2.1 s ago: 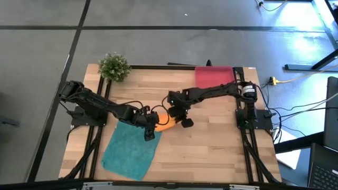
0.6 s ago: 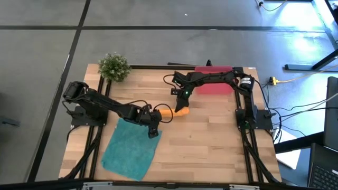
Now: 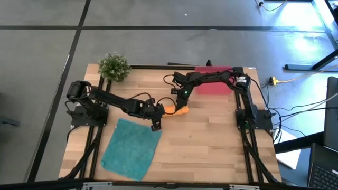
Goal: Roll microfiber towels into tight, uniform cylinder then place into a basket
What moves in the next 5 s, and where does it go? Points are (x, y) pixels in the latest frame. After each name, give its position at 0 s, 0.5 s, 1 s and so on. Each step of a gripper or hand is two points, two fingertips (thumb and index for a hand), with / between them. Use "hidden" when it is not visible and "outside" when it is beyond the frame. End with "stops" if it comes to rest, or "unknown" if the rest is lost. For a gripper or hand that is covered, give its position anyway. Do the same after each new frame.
orange microfiber towel: (173, 110) (174, 106) (175, 106) (175, 106) (176, 105) (175, 106) (175, 106) (175, 103) stops
robot's left gripper: (161, 113)/(162, 117) (162, 111)/(162, 114) (162, 107)/(163, 110) (162, 104)/(163, 107) (165, 103)/(165, 103) (163, 100)/(163, 100) (162, 102)/(162, 102) (163, 104)/(163, 104) stops
robot's right gripper: (176, 111)/(176, 111) (176, 107)/(176, 107) (175, 106)/(176, 106) (175, 106)/(175, 106) (175, 106)/(175, 106) (175, 107)/(175, 107) (175, 106)/(175, 106) (176, 98)/(177, 98) (176, 98)/(177, 97) (177, 93)/(178, 92) (175, 101)/(175, 98)

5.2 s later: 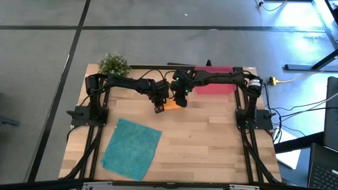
robot's left gripper: (162, 106)/(162, 106) (162, 105)/(162, 105) (161, 103)/(161, 103) (159, 101)/(159, 101) (158, 97)/(158, 97) (158, 97)/(158, 97) (156, 95)/(157, 97) (155, 94)/(156, 95) (152, 88)/(153, 90) (142, 98)/(142, 100) (136, 96)/(136, 96)

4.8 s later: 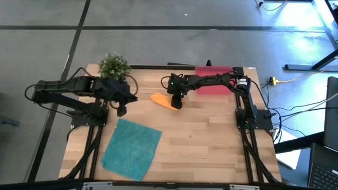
robot's right gripper: (172, 102)/(173, 98) (172, 102)/(173, 98) (170, 101)/(171, 97) (169, 100)/(170, 97) (169, 99)/(170, 96) (167, 97)/(171, 88) (162, 100)/(165, 89) (162, 102)/(164, 90) (163, 106)/(165, 96) stops

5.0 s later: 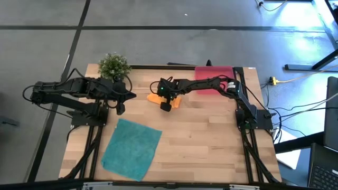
orange microfiber towel: (164, 100) (164, 99) (165, 96) (168, 88) (184, 78) (202, 75) (207, 75) stops
robot's right gripper: (162, 106)/(165, 95) (163, 103)/(165, 95) (165, 101)/(165, 100) (167, 92)/(167, 91) (182, 80)/(182, 79) (200, 77)/(200, 77) (211, 74)/(211, 73) (208, 77)/(208, 76) (207, 77)/(207, 76) stops

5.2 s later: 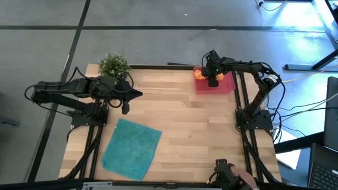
robot's left gripper: (142, 94)/(143, 94) (142, 94)/(142, 94) (150, 83)/(150, 84) (164, 76)/(164, 77) (174, 75)/(174, 76) stops

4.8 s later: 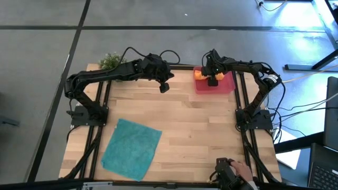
pink plastic basket: (213, 80) (212, 78) (203, 75) stops
human hand: (227, 176)/(231, 163) (226, 174)/(232, 160) (226, 174)/(232, 159) (223, 175)/(229, 161) (217, 179)/(223, 158) (210, 183)/(216, 154) (206, 185)/(212, 152) (203, 183)/(210, 152) (201, 181)/(208, 151) (199, 181)/(207, 151) (200, 184)/(208, 154)
robot's right gripper: (207, 79)/(206, 70) (208, 78)/(207, 66) (208, 76)/(207, 64) (208, 78)/(206, 66) (205, 72)/(205, 60) (195, 65)/(195, 53) (183, 63)/(186, 51) (181, 64)/(184, 53) (182, 65)/(185, 54) (182, 65)/(185, 54) (183, 67)/(186, 57)

